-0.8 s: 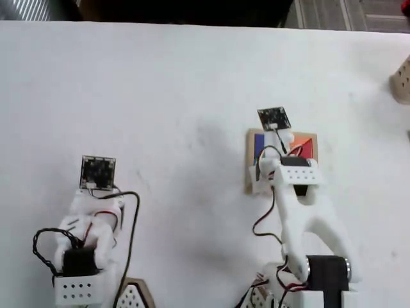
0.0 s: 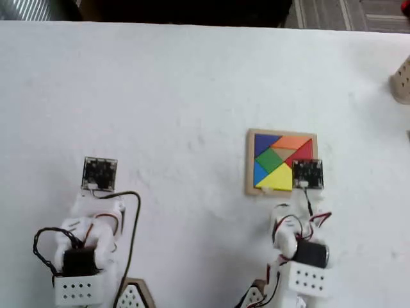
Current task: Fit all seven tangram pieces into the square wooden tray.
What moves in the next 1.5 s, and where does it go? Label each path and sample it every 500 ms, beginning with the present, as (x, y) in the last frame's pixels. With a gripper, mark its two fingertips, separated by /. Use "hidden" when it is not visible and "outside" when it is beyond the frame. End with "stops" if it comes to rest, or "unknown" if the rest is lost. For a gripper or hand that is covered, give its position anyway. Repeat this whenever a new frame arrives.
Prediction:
right gripper: (299, 208)/(293, 208) (297, 218)/(291, 218) stops

